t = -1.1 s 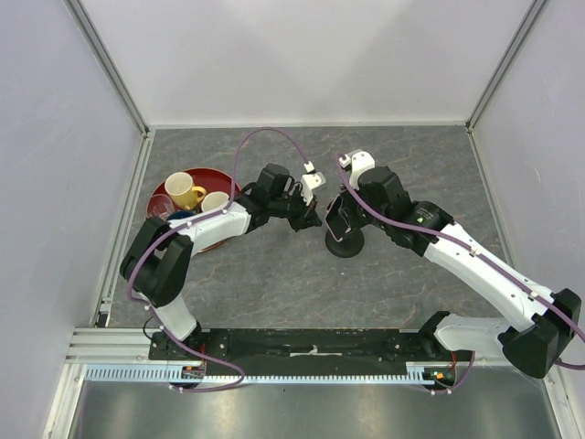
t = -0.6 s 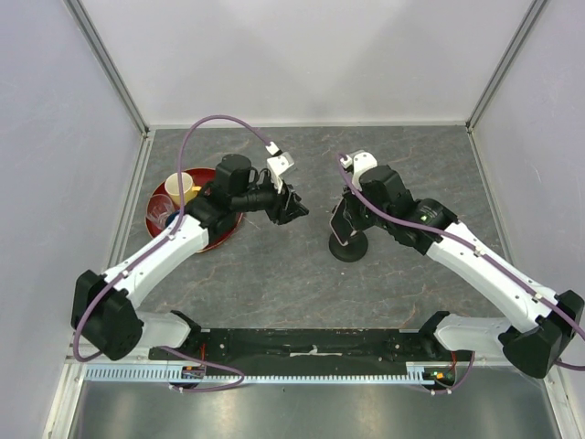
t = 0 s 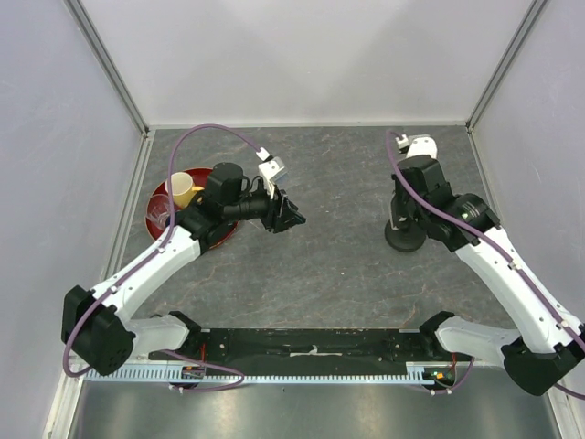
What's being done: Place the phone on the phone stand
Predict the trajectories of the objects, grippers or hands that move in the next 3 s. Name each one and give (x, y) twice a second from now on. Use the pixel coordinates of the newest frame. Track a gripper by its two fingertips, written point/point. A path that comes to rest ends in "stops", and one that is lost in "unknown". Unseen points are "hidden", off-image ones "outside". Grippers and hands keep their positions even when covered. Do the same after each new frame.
black round-base phone stand: (405, 230) (470, 254) (480, 276) (489, 293) (484, 297) stops
robot's left gripper: (299, 210)/(305, 219) (300, 213)/(307, 221) (305, 217)/(311, 225) (307, 222)/(313, 229) (309, 228)/(315, 235) stops
robot's right gripper: (403, 196)/(407, 196) (482, 214)/(485, 216) (506, 248)/(508, 251) (515, 257)/(517, 260) (514, 260)/(515, 263) (521, 254)/(525, 272) (529, 235)/(540, 275)

